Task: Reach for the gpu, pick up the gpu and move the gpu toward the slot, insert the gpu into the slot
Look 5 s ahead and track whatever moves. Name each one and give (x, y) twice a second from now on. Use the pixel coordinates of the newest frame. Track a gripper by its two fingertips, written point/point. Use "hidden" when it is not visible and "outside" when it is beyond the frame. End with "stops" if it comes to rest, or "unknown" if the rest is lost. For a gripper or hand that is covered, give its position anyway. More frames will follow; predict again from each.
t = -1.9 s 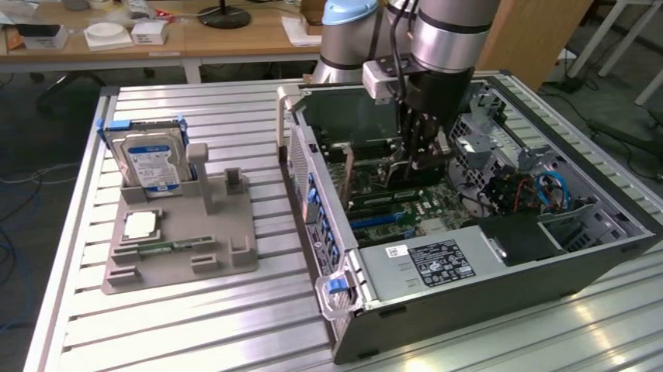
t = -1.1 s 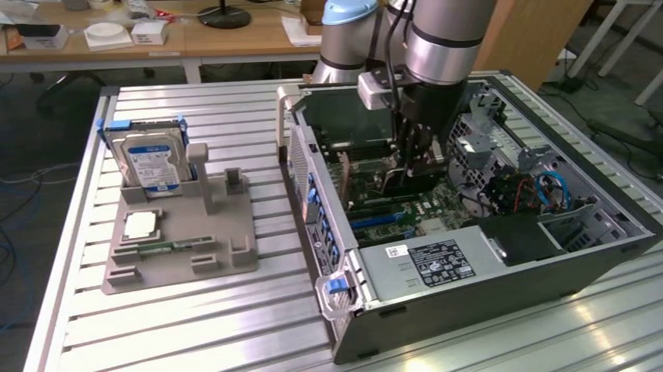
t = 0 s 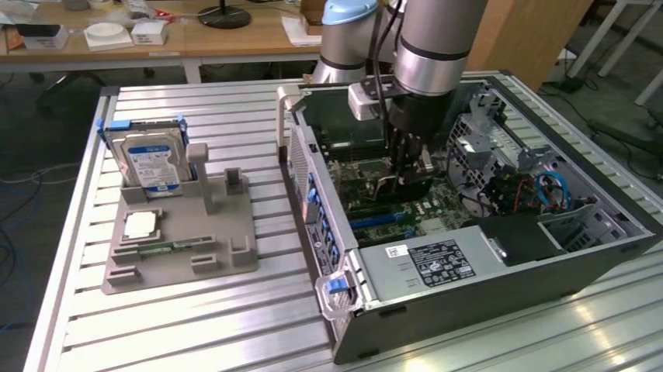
graphics card: (385, 190) (383, 194) (382, 197) (380, 198) (378, 199) (377, 201) (375, 202) stops
gripper: (395, 182)/(399, 189) (394, 186)/(397, 194) (391, 189)/(395, 197) (388, 191)/(392, 199) (387, 192)/(390, 200) (386, 194)/(389, 201) (384, 197)/(388, 204) stops

